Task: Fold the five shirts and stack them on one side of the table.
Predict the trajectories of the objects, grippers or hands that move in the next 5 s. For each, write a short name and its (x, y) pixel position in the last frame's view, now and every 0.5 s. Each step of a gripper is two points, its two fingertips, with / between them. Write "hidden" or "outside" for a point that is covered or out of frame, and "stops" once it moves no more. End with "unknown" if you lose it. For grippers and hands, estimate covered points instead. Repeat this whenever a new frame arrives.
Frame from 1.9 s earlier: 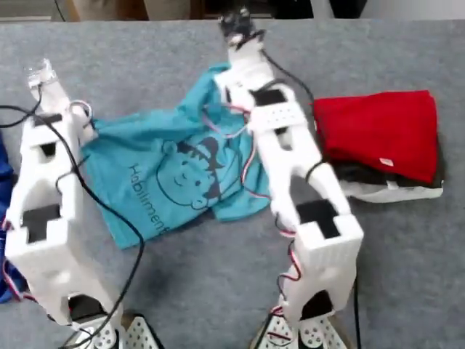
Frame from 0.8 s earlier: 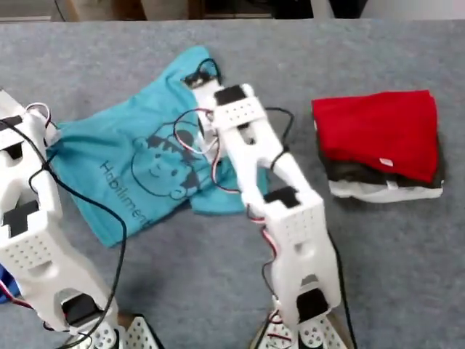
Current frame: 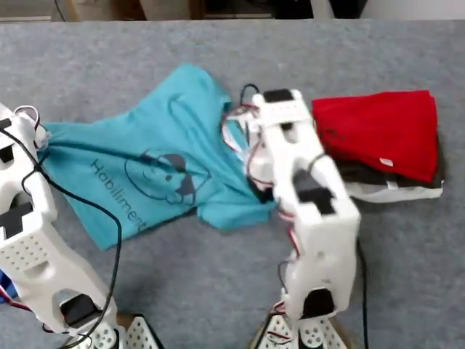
teal printed T-shirt: (164, 160) (169, 165) (167, 159) (167, 160) (167, 163) (169, 167) (178, 168) (184, 169) (185, 174) (186, 182) (190, 183)
left gripper: (45, 143)/(42, 145) (50, 147)/(47, 149) (50, 147)/(47, 149) (50, 147)/(48, 149) (53, 147)/(50, 149) (54, 148)/(51, 150) (77, 145)/(74, 147) (97, 145)/(94, 147) stops
right gripper: (262, 201)/(272, 197) (284, 203)/(294, 198) (232, 127)/(244, 122) (212, 121)/(222, 116) (229, 142)/(238, 138) (262, 185)/(271, 181) (248, 145)/(260, 140) (223, 119)/(235, 114) (215, 139)/(227, 134) (238, 174)/(248, 168) (235, 140)/(249, 132)

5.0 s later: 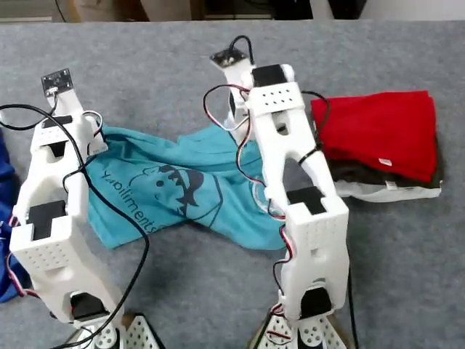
teal printed T-shirt: (190, 183) (190, 184) (190, 184) (190, 182) (189, 168) (194, 123) (221, 168) (222, 216) (193, 170) (197, 184) (201, 199)
left gripper: (100, 146)/(97, 148) (100, 146)/(97, 148) (95, 146)/(92, 148) (94, 146)/(91, 148) (87, 132)/(84, 134) (50, 86)/(45, 90) (5, 146)/(0, 150) (26, 173)/(21, 177) (74, 96)/(67, 99) (85, 127)/(79, 128) (100, 168)/(95, 170)
right gripper: (235, 140)/(249, 132) (222, 129)/(238, 122) (222, 133)/(235, 128) (223, 127)/(229, 124) (229, 94)/(234, 91) (271, 7)/(280, 4) (368, 44)/(389, 46) (344, 75)/(367, 79) (243, 24)/(251, 21) (257, 74)/(264, 71) (266, 132)/(272, 129)

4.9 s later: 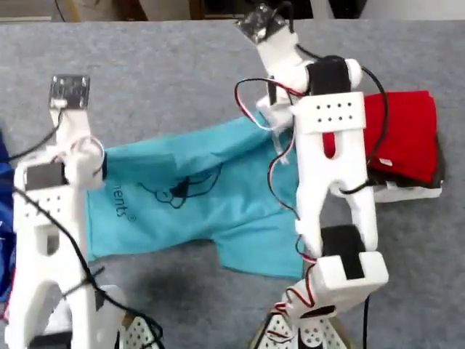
left gripper: (99, 158)/(94, 159) (105, 211)/(100, 212) (106, 227)/(101, 228) (109, 237)/(91, 234) (106, 237)/(85, 229) (105, 206)/(84, 205) (105, 195)/(85, 197) (104, 198)/(84, 199) (97, 198)/(78, 200) (93, 198)/(74, 201) (92, 175)/(72, 180)
right gripper: (264, 120)/(270, 116) (273, 182)/(278, 178) (277, 230)/(282, 225) (275, 233)/(283, 227) (280, 226)/(296, 212) (240, 210)/(254, 198) (226, 232)/(239, 222) (230, 237)/(242, 228) (236, 215)/(248, 206) (243, 244)/(254, 236) (247, 207)/(259, 198)

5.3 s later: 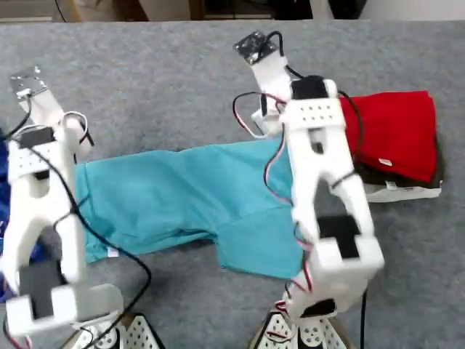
teal printed T-shirt: (201, 203) (201, 203) (201, 203) (201, 203) (201, 203) (201, 203) (201, 203) (201, 203) (192, 196) (187, 192) (187, 193)
left gripper: (92, 140)/(70, 149) (100, 161)/(82, 169) (83, 132)/(61, 141) (92, 174)/(77, 181) (97, 199)/(86, 205) stops
right gripper: (262, 134)/(275, 125) (283, 135)/(296, 130) (269, 97)/(286, 90) (267, 180)/(277, 168) (262, 239)/(267, 223) (251, 260)/(254, 243) (247, 269)/(248, 254) (246, 259)/(247, 254) (239, 207)/(241, 202) (238, 172)/(240, 164) (233, 178)/(235, 165)

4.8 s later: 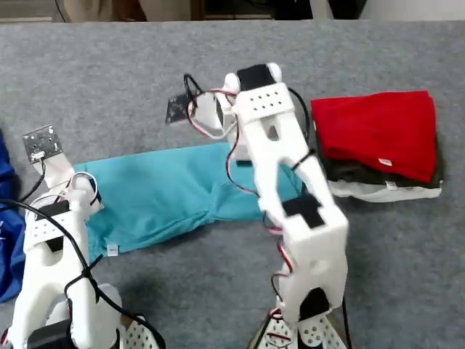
teal printed T-shirt: (187, 193) (187, 193) (187, 193) (187, 193) (187, 193) (187, 193) (184, 193) (197, 191) (223, 186) (242, 184) (246, 185)
left gripper: (98, 199)/(87, 205) (98, 199)/(87, 205) (92, 187)/(72, 195) (88, 181)/(60, 191) (89, 202)/(64, 214) (95, 207)/(79, 214) (86, 205)/(79, 209) (128, 193)/(123, 195) (208, 172)/(203, 173) (270, 166)/(265, 165) (294, 171)/(284, 170)
right gripper: (243, 166)/(245, 153) (219, 196)/(221, 182) (230, 179)/(234, 164) (240, 165)/(245, 148) (245, 166)/(251, 149) (246, 166)/(253, 149) (243, 163)/(254, 145) (285, 176)/(300, 161) (357, 201)/(375, 192) (400, 217)/(420, 211) (397, 218)/(417, 211)

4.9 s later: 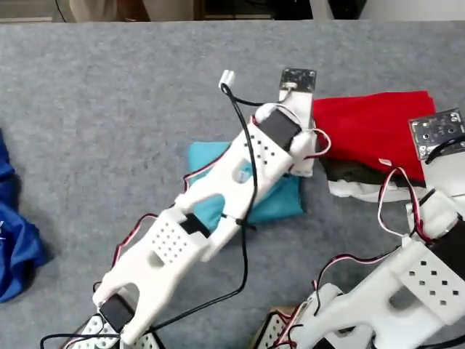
left gripper: (292, 174)/(286, 173) (301, 160)/(277, 159) (178, 108)/(153, 111) (132, 183)/(119, 189) (141, 189)/(132, 193) (141, 189)/(132, 193) (141, 189)/(132, 193) (141, 189)/(132, 193) (141, 186)/(132, 190) (151, 182)/(142, 185) (177, 170)/(166, 173)
right gripper: (400, 218)/(420, 212) (387, 217)/(407, 208) (288, 187)/(301, 174) (243, 184)/(253, 174) (235, 158)/(245, 147) (243, 169)/(251, 163) (278, 180)/(284, 175) (301, 201)/(307, 196) (272, 166)/(285, 155) (283, 180)/(295, 171) (300, 189)/(312, 180)

